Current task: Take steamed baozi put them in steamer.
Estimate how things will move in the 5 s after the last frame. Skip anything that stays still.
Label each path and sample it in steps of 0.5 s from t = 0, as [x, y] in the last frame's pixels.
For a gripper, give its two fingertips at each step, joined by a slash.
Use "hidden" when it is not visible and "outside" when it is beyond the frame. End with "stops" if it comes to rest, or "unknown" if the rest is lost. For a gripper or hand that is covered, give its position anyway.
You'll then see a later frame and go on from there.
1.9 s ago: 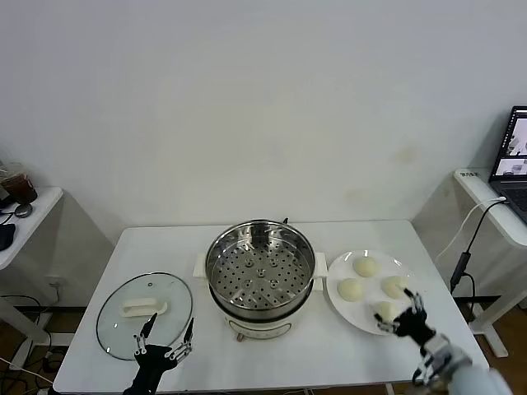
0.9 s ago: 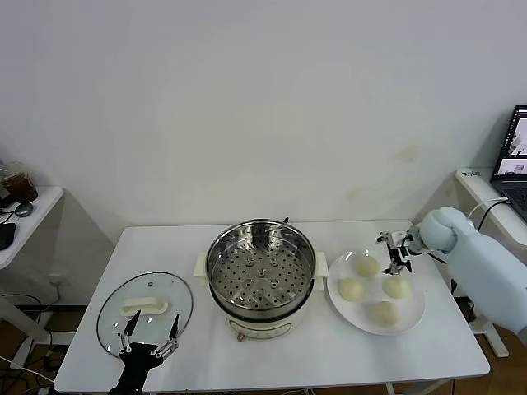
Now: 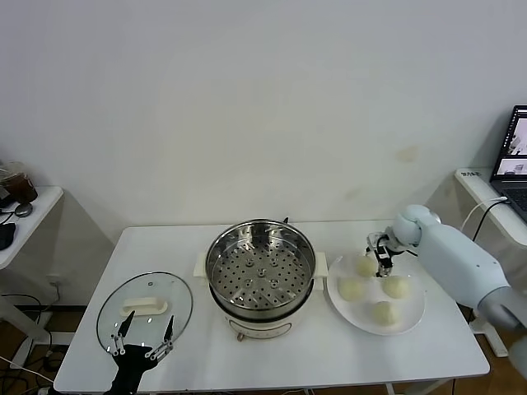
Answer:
white steamed baozi: [366, 266] [364, 260] [355, 231] [319, 212] [260, 238] [256, 249] stops
robot's left gripper: [132, 311]/[169, 316] [131, 311]/[169, 316] [132, 305]/[170, 310] [125, 298]/[164, 303] [116, 296]/[156, 300] [115, 295]/[155, 299] [114, 294]/[153, 298] [113, 290]/[153, 295] [114, 291]/[153, 295] [109, 292]/[148, 296] [107, 293]/[147, 297]
robot's right gripper: [366, 257]/[373, 278] [365, 258]/[370, 274] [364, 232]/[369, 248] [306, 200]/[315, 217] [252, 233]/[269, 245] [247, 246]/[266, 251] [241, 237]/[270, 247] [314, 225]/[335, 251] [365, 260]/[379, 289] [356, 274]/[366, 302] [345, 277]/[354, 304]

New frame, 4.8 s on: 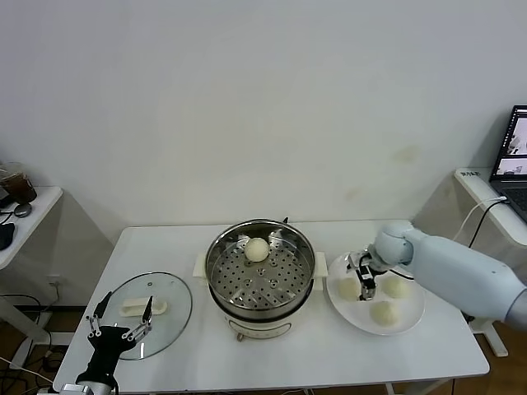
white steamed baozi: [351, 289] [351, 287] [323, 274] [289, 258] [256, 249] [234, 265] [225, 271] stops
robot's right gripper: [348, 275]/[356, 302] [346, 282]/[351, 300] [356, 255]/[360, 269] [305, 223]/[308, 240] [248, 247]/[251, 263] [226, 264]/[227, 281] [241, 250]/[246, 280] [326, 244]/[340, 273] [381, 276]/[396, 306] [388, 299]/[402, 329] [378, 300]/[389, 329]

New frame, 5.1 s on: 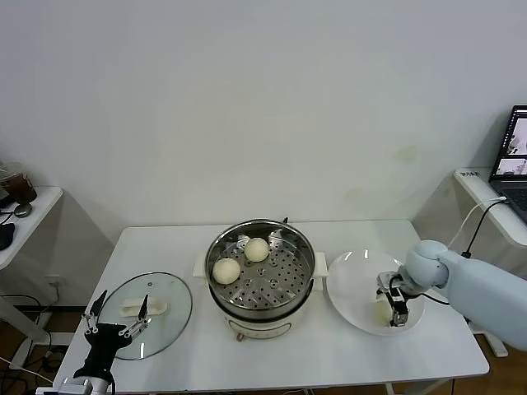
white steamed baozi: [385, 312] [364, 277] [344, 242] [302, 240] [268, 272] [256, 288] [258, 292] stops
robot's left gripper: [103, 291]/[143, 295] [103, 290]/[142, 294] [103, 284]/[143, 288] [95, 283]/[136, 288] [88, 284]/[130, 287] [87, 286]/[129, 289] [89, 284]/[131, 287] [95, 280]/[136, 284] [102, 282]/[142, 287] [97, 286]/[138, 290] [96, 286]/[137, 290]
robot's right gripper: [377, 301]/[387, 328] [378, 301]/[384, 318] [357, 242]/[364, 258] [280, 238]/[293, 252] [246, 275]/[264, 283] [248, 295]/[268, 298] [246, 279]/[280, 286] [305, 242]/[332, 266] [381, 251]/[397, 280] [400, 269]/[411, 297] [394, 274]/[403, 300]

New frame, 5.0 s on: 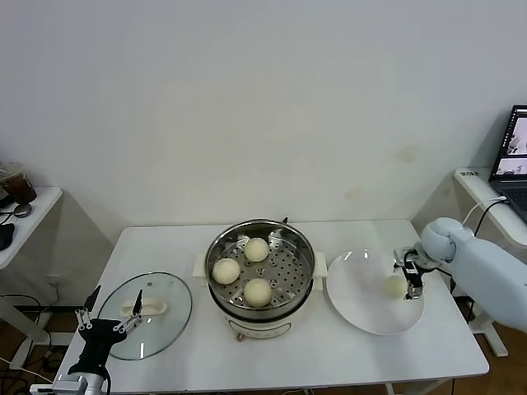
white steamed baozi: [395, 286] [396, 286] [397, 266] [329, 223] [309, 242] [290, 261] [284, 266] stops
robot's left gripper: [96, 286]/[137, 290] [95, 287]/[136, 291] [100, 283]/[140, 287] [101, 279]/[141, 284] [95, 277]/[136, 281] [89, 276]/[130, 280] [86, 275]/[128, 279] [84, 273]/[126, 276] [80, 269]/[124, 272] [71, 270]/[116, 274] [84, 282]/[113, 299]
robot's right gripper: [394, 274]/[403, 300] [393, 282]/[398, 299] [394, 263]/[398, 277] [328, 219]/[332, 236] [291, 250]/[294, 266] [287, 261]/[290, 276] [284, 254]/[288, 278] [289, 238]/[290, 269] [301, 199]/[286, 231] [369, 215]/[336, 234] [444, 283]/[405, 286]

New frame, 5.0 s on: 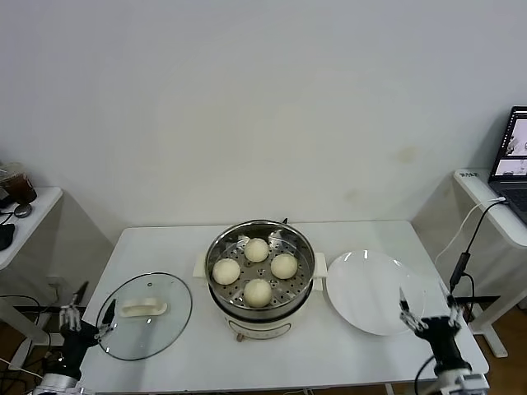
glass lid with white handle: [144, 316] [144, 316] [144, 316] [145, 315] [143, 313] [129, 307] [120, 286] [182, 263] [237, 261] [248, 262] [258, 263]
robot's left gripper: [84, 282]/[113, 299] [124, 297]/[132, 317] [131, 285]/[136, 304] [135, 278]/[139, 297] [140, 283]/[142, 292] [129, 282]/[130, 284] [105, 258]/[107, 260] [164, 230]/[166, 233] [224, 226]/[225, 228] [244, 228]/[244, 231] [253, 231]/[253, 233]
robot's right gripper: [444, 283]/[405, 286] [453, 318]/[414, 316] [450, 326]/[410, 324] [445, 329]/[406, 326] [438, 327]/[400, 326] [428, 326]/[391, 326] [411, 326]/[375, 329] [401, 325]/[366, 330] [398, 326]/[364, 330] stops

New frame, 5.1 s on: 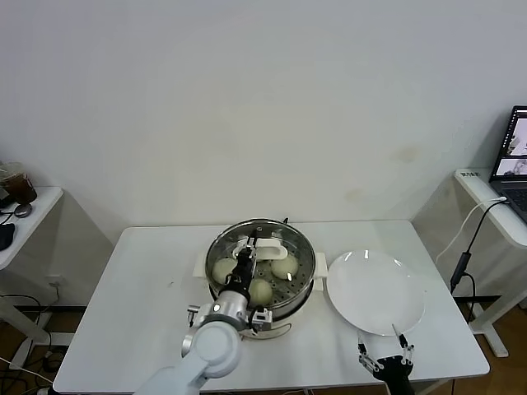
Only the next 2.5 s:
robot's left gripper: [255, 231]/[255, 234] [258, 234]/[258, 237] [259, 232]/[260, 240] [241, 241]/[258, 265] [155, 289]/[195, 299] [131, 340]/[172, 340]
robot's right gripper: [397, 327]/[363, 332] [395, 327]/[361, 332] [393, 327]/[359, 333] [391, 325]/[357, 331] [384, 330]/[351, 337] [371, 340]/[337, 348]

